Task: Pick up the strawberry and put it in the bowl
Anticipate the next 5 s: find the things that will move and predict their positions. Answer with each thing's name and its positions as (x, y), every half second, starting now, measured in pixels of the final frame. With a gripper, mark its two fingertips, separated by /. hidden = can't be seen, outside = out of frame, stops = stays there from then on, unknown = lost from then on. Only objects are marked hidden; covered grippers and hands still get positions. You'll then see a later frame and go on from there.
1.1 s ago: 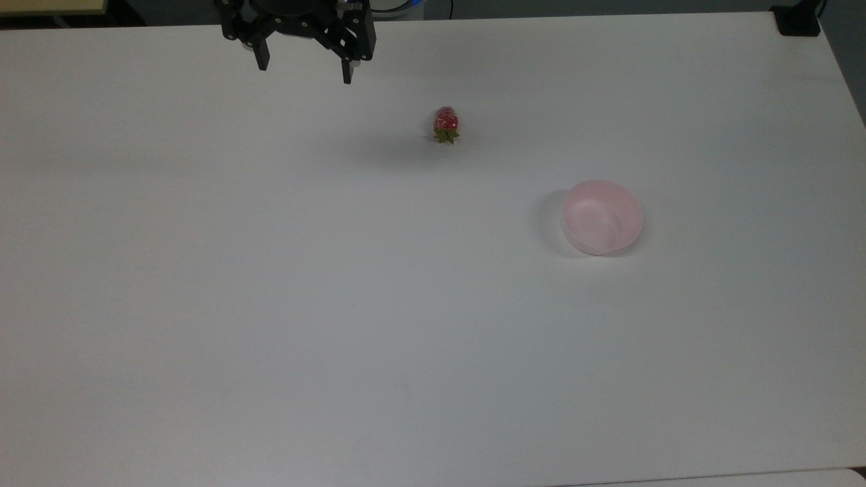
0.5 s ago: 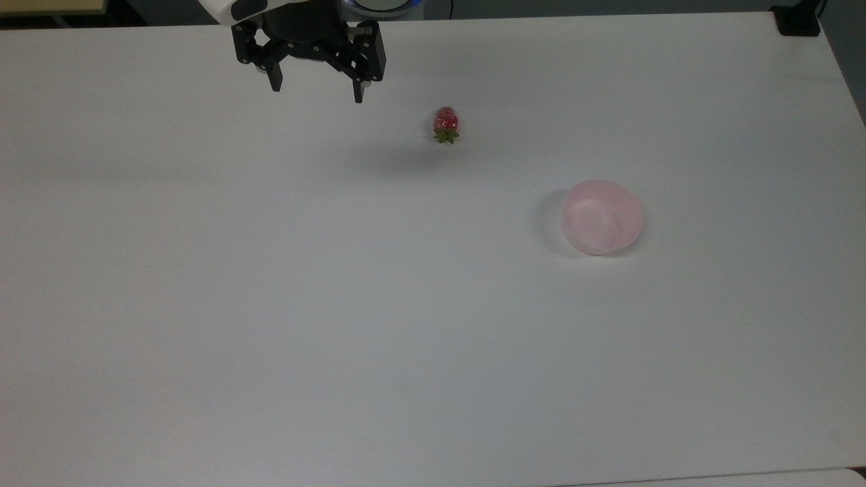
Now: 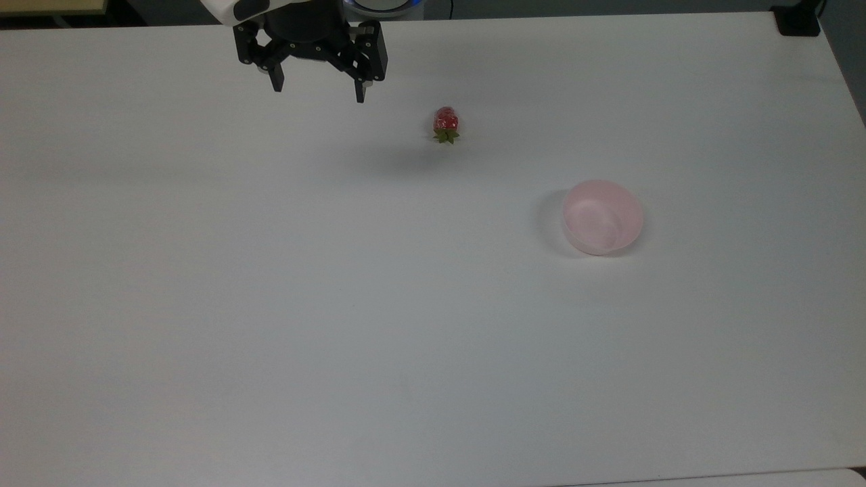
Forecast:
red strawberry: (447, 124) (447, 124) (447, 124) (447, 124) (442, 127) (416, 120) (417, 119) (422, 119) (429, 119) (454, 119) (535, 141)
gripper: (278, 81)/(357, 98) (304, 95)/(380, 100) (391, 132)/(450, 124) (436, 113)/(490, 111) (440, 124)/(487, 127) (416, 106)/(471, 110) (405, 105)/(458, 107) (399, 112)/(440, 113) (405, 115)/(428, 115) (436, 120)/(464, 118) (520, 161)/(550, 157)

